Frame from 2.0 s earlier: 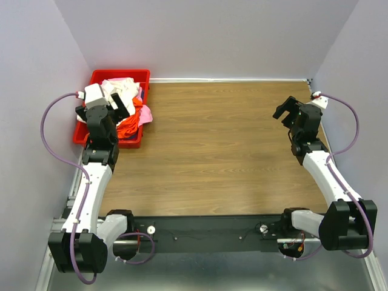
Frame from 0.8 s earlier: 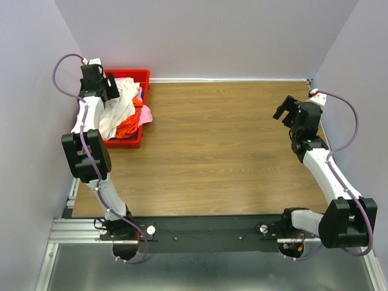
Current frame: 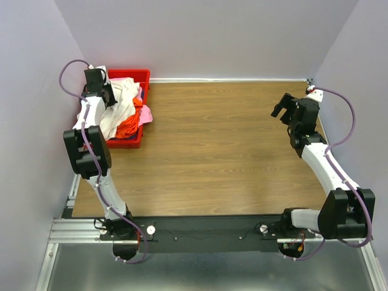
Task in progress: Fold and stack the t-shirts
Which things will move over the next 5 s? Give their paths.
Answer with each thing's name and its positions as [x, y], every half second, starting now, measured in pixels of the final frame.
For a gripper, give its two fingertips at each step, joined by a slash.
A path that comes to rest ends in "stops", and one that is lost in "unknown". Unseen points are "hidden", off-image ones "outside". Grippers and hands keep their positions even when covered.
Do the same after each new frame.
white t-shirt: [113, 108] [115, 88] [201, 84] [224, 155] [230, 173] [230, 171] [232, 158] [233, 153] [233, 152] [231, 149] [224, 140]
robot's left gripper: [111, 102]/[111, 102] [117, 50]/[117, 50] [170, 23]/[170, 23] [177, 93]/[187, 94] [189, 127]/[198, 129] [200, 135]/[209, 136] [209, 116]/[218, 117] [204, 99]/[212, 100] [199, 139]/[207, 141] [196, 143]/[205, 145] [191, 111]/[200, 112]
robot's right gripper: [277, 106]/[295, 114] [274, 97]/[293, 104] [274, 94]/[292, 101] [270, 110]/[288, 116] [259, 133]/[275, 140] [255, 139]/[270, 146] [252, 127]/[268, 134] [251, 116]/[267, 122] [239, 134]/[256, 137] [237, 144]/[253, 146] [230, 146]/[245, 148]

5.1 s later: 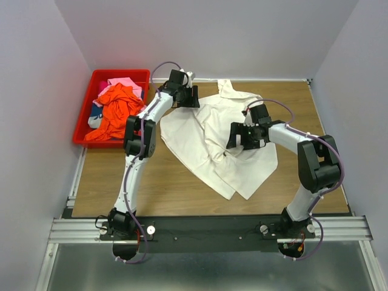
white t-shirt: [221, 136] [221, 136] [221, 134] [219, 129] [217, 124] stops
robot's left gripper: [190, 106]/[199, 106] [183, 120]/[193, 121] [184, 136]/[194, 136] [187, 110]/[196, 110] [186, 98]/[195, 99] [179, 124]/[188, 126] [174, 163]/[183, 163] [176, 165]/[184, 165] [183, 162]/[183, 162] stops
robot's right gripper: [227, 147]/[243, 149] [228, 141]/[244, 142] [227, 143]/[242, 144] [216, 141]/[230, 142] [213, 132]/[227, 133] [225, 119]/[242, 119] [224, 141]/[240, 141] [220, 147]/[236, 145] [209, 157]/[225, 153] [198, 182]/[213, 174] [194, 179]/[207, 171]

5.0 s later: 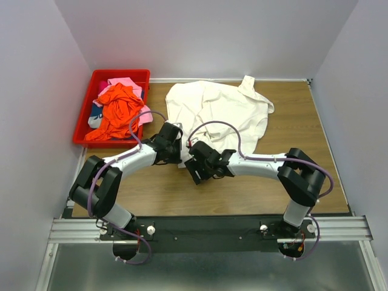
white t-shirt: [217, 124] [216, 124] [216, 122] [221, 112] [235, 93] [243, 70] [245, 89] [253, 83] [269, 74] [263, 123] [237, 137]
robot's left gripper: [181, 161]/[181, 161] [180, 163]/[180, 163] [170, 154]/[170, 154] [161, 108]/[161, 108] [159, 47]/[159, 47] [153, 20]/[153, 20] [163, 26]/[163, 26] [172, 20]/[172, 20] [161, 40]/[161, 40] [172, 52]/[172, 52] [174, 66]/[181, 62]
robot's right gripper: [194, 179]/[207, 171] [196, 176]/[200, 174] [219, 160]/[219, 160] [260, 117]/[260, 117] [303, 51]/[303, 51] [351, 2]/[351, 2] [344, 1]/[344, 1] outside outside outside [278, 50]/[299, 54]

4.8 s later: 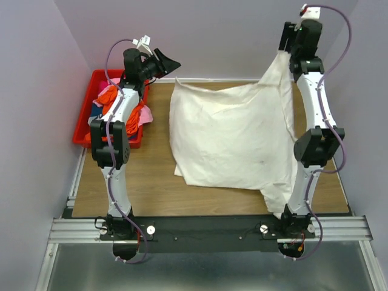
white t-shirt: [238, 136] [236, 139] [235, 139] [235, 138] [235, 129] [235, 124] [235, 123] [235, 123] [235, 123] [235, 123] [232, 122]
robot's left gripper: [175, 65]/[179, 63] [179, 87]/[188, 84] [178, 116]/[188, 115] [173, 123]/[184, 122] [175, 110]/[185, 109] [174, 101]/[184, 101] [165, 111]/[177, 112] [155, 148]/[163, 148] [157, 154]/[165, 154] [163, 154]/[163, 154] [155, 129]/[155, 129]
robot's right gripper: [285, 36]/[304, 38] [275, 62]/[296, 67] [258, 106]/[275, 112] [255, 121]/[271, 127] [254, 111]/[269, 117] [250, 100]/[264, 106] [251, 93]/[267, 99] [254, 113]/[269, 120] [256, 117]/[272, 124] [256, 126]/[273, 133] [259, 140]/[276, 149]

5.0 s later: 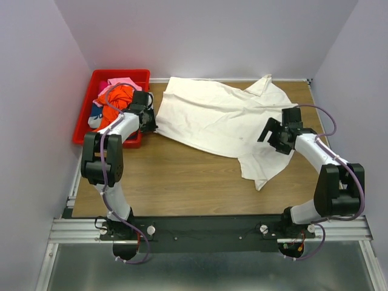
white t-shirt: [232, 122] [232, 122] [232, 113] [231, 113] [231, 113] [231, 113] [231, 113] [231, 113] [233, 116] [233, 122] [234, 123]
robot's left gripper: [155, 129]/[155, 129] [159, 129]/[159, 129] [163, 111]/[163, 111] [167, 113]/[167, 113] [168, 117]/[168, 117] [168, 117]/[168, 117] [167, 117]/[167, 117] [161, 120]/[161, 120] [157, 128]/[157, 128] [155, 138]/[155, 138] [160, 124]/[160, 124]
robot's right gripper: [259, 140]/[276, 149] [260, 147]/[276, 157] [262, 123]/[278, 130] [265, 130]/[282, 138] [263, 155]/[277, 162] [266, 162]/[272, 165] [272, 160]/[272, 160] [289, 146]/[289, 146] [304, 145]/[304, 145] [305, 152]/[305, 152] [292, 145]/[292, 145]

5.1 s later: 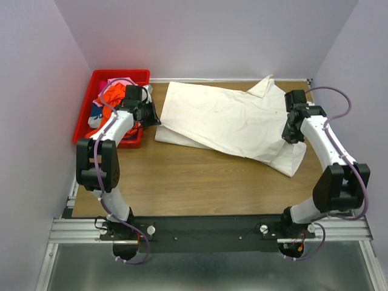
robot's left gripper: [160, 123]/[160, 123] [161, 118]/[161, 118] [161, 113]/[161, 113] [158, 110]/[167, 107] [167, 121]/[176, 119] [170, 124]/[179, 122] [170, 128]/[178, 126] stops
robot's right gripper: [291, 142]/[291, 142] [290, 120]/[290, 120] [291, 110]/[291, 110] [279, 110]/[296, 112] [263, 132]/[275, 136] [262, 129]/[270, 132] [265, 128]/[265, 128] [262, 130]/[267, 132] [263, 132]/[269, 134] [265, 132]/[268, 132] [266, 127]/[268, 127]

